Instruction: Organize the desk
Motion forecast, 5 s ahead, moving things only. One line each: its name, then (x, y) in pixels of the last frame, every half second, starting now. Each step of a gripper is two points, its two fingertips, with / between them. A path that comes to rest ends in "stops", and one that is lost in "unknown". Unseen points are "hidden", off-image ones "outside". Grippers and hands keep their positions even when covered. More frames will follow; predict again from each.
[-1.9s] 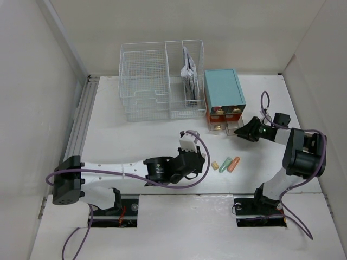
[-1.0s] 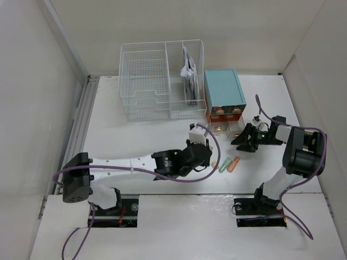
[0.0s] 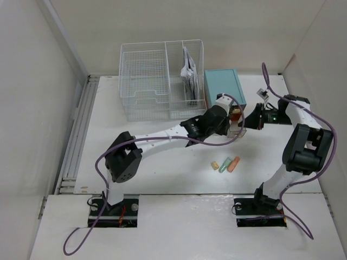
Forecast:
robot's left gripper: (226, 125)/(229, 126) (234, 117)/(237, 119) (231, 119)/(233, 121) (229, 117)/(238, 124) (225, 116)/(228, 118) (196, 153)/(198, 154) (192, 161)/(199, 164) (173, 164)/(182, 165) (170, 166)/(179, 167) stops
robot's right gripper: (238, 126)/(238, 126) (257, 106)/(258, 105) (263, 100)/(263, 99) (264, 102)/(265, 102) (257, 115)/(259, 114) (233, 139)/(233, 138) (215, 152)/(218, 145) (220, 161)/(220, 150) (217, 167)/(214, 157) (216, 169)/(212, 159) (214, 166)/(213, 163)

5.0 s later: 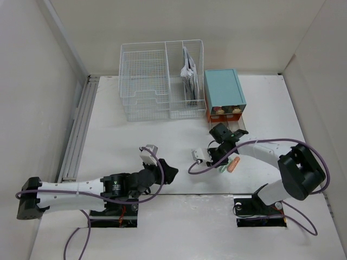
green mini highlighter: (225, 165) (225, 165) (225, 165) (225, 165) hidden hidden hidden hidden hidden hidden (213, 162)
robot's left gripper: (169, 167)/(177, 169) (176, 170)/(185, 172) (194, 169)/(203, 172) (209, 163)/(219, 168) (215, 160)/(224, 166) (217, 161)/(225, 167) (221, 161)/(229, 168) (225, 163)/(232, 169) (223, 164)/(228, 168) (217, 166)/(221, 169) (208, 163)/(213, 166)
robot's right gripper: (214, 166)/(213, 163) (219, 133)/(220, 128) (233, 123)/(237, 118) (237, 120)/(241, 115) (240, 130)/(242, 127) (245, 136)/(246, 133) (245, 139)/(246, 136) (246, 140)/(247, 137) (248, 143)/(248, 140) (247, 156)/(247, 152) (243, 163)/(241, 157)

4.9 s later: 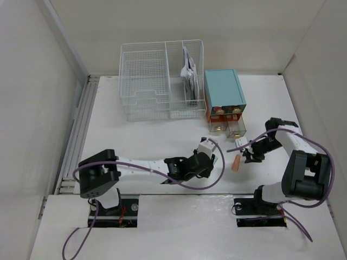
green mini highlighter: (214, 162) (206, 160) (200, 159) (201, 154) (213, 134) hidden hidden hidden hidden hidden hidden
robot's left gripper: (208, 164)/(213, 167) (203, 165)/(208, 167) (194, 163)/(199, 164) (195, 161)/(200, 162) (206, 135)/(211, 136) (217, 124)/(221, 126) (219, 119)/(223, 121) (214, 120)/(218, 122) (216, 120)/(220, 122) (209, 115)/(216, 118) (206, 114)/(213, 117)
robot's right gripper: (244, 163)/(243, 157) (240, 158)/(237, 152) (241, 166)/(236, 159) (238, 167)/(232, 161) (233, 166)/(229, 163) (227, 144)/(227, 140) (244, 126)/(247, 122) (249, 124)/(252, 121) stops

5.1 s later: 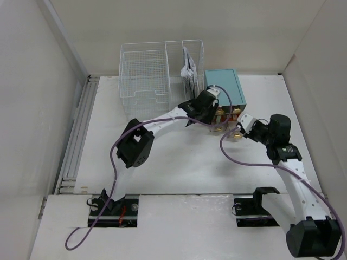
robot's left gripper: (203, 116)/(211, 119) (190, 129)/(199, 132) (178, 151)/(187, 153) (179, 155)/(187, 157) (178, 156)/(186, 158) (192, 157)/(194, 158) (223, 138)/(225, 139) (217, 131)/(218, 131) (213, 120)/(215, 120) stops
robot's right gripper: (245, 127)/(247, 123) (233, 120)/(234, 115) (217, 127)/(217, 122) (216, 123)/(215, 119) (219, 124)/(218, 117) (222, 117)/(222, 117) (242, 140)/(242, 140) (246, 137)/(246, 137) (248, 128)/(248, 128) (246, 141)/(246, 141) (241, 127)/(241, 127)

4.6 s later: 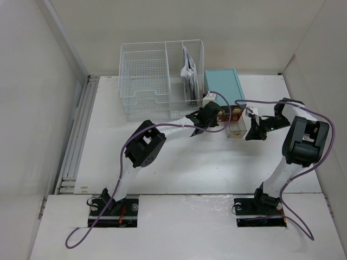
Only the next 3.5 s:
clear drawer with gold knob: (236, 128) (234, 122) (233, 117) stops
robot's left gripper: (213, 120)/(215, 120) (214, 120)/(215, 120) (205, 123)/(212, 124) (208, 130)/(218, 132) (197, 136)/(206, 139) (186, 145)/(196, 147) (176, 152)/(189, 154) (165, 148)/(183, 151)
robot's right gripper: (245, 139)/(245, 139) (241, 124)/(241, 124) (236, 119)/(236, 119) (234, 119)/(234, 119) (237, 127)/(237, 127) (238, 119)/(238, 119) (238, 118)/(238, 118) (248, 109)/(265, 97)

